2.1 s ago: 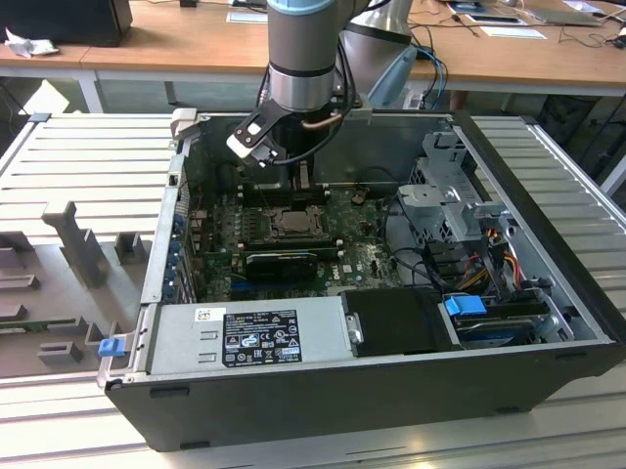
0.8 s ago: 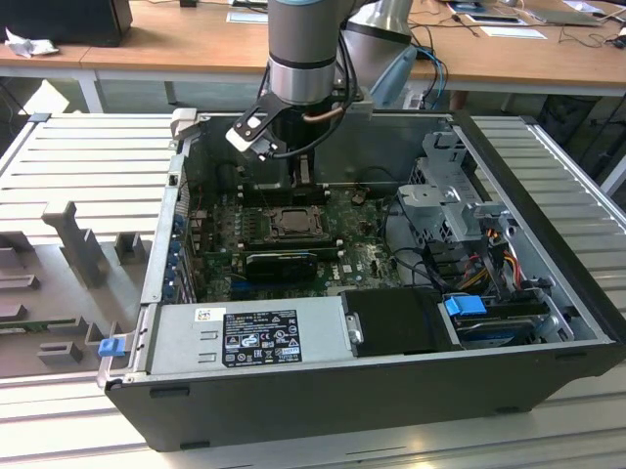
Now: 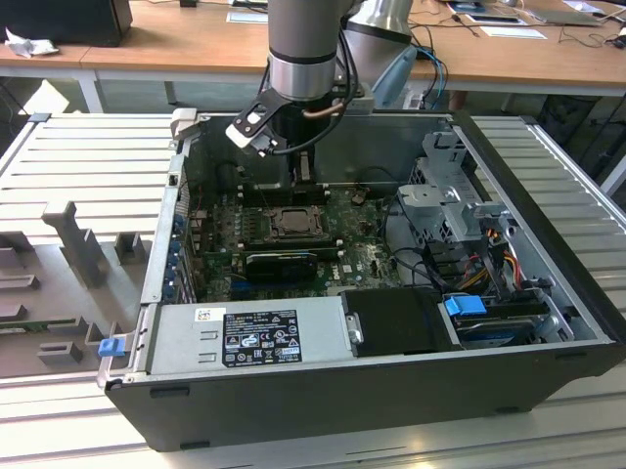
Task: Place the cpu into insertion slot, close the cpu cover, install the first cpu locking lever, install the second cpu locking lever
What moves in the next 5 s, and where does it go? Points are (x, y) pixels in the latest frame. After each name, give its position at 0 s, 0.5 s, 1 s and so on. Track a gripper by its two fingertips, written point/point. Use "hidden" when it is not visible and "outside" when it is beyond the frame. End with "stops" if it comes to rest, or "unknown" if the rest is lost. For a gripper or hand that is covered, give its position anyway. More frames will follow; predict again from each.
gripper: (299, 202)/(299, 202) (299, 199)/(299, 199) (299, 194)/(299, 194) (300, 186)/(300, 186) stops

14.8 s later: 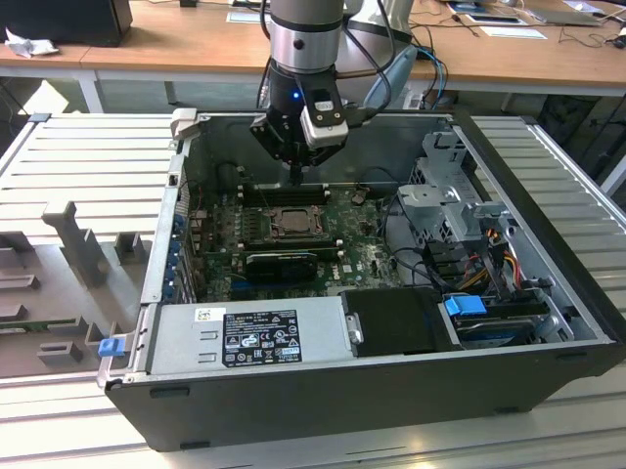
gripper: (296, 185)/(296, 185) (296, 185)/(296, 185) (296, 185)/(296, 185) (296, 185)/(295, 185) (296, 185)/(295, 185) (295, 185)/(295, 185) (294, 185)/(294, 185) (287, 185)/(287, 185) (278, 186)/(277, 186) (270, 189)/(270, 189) (269, 192)/(268, 192)

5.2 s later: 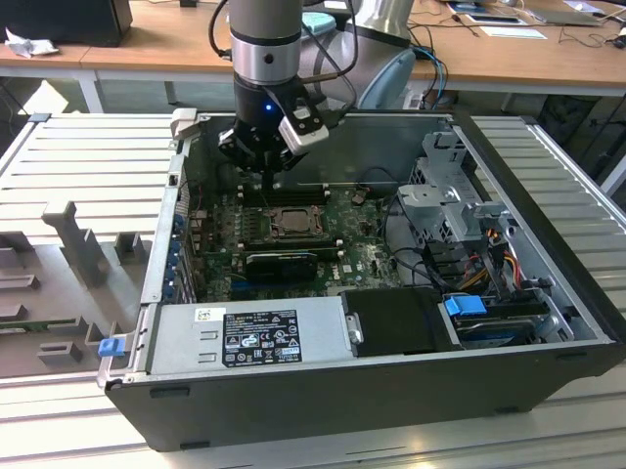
gripper: (266, 192)/(266, 192) (262, 192)/(262, 192) (262, 192)/(261, 192) (259, 193)/(258, 193) (252, 193)/(252, 193) (249, 192)/(249, 192) (247, 189)/(246, 189) (248, 184)/(247, 184) (251, 184)/(251, 184) (256, 184)/(256, 184) (261, 184)/(261, 184)

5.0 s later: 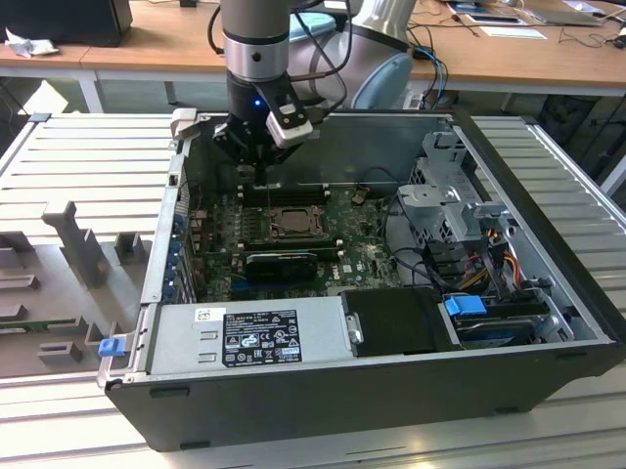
metal cpu locking lever: (268, 191) (270, 191) (278, 194) (289, 199) stops
gripper: (261, 184)/(261, 184) (265, 184)/(265, 184) (266, 184)/(266, 184) (268, 184)/(267, 184) (268, 184)/(268, 184) (269, 184)/(268, 184) (271, 185)/(271, 185) (274, 185)/(273, 185) (274, 183)/(273, 183) (276, 188)/(276, 188) (277, 189)/(276, 189)

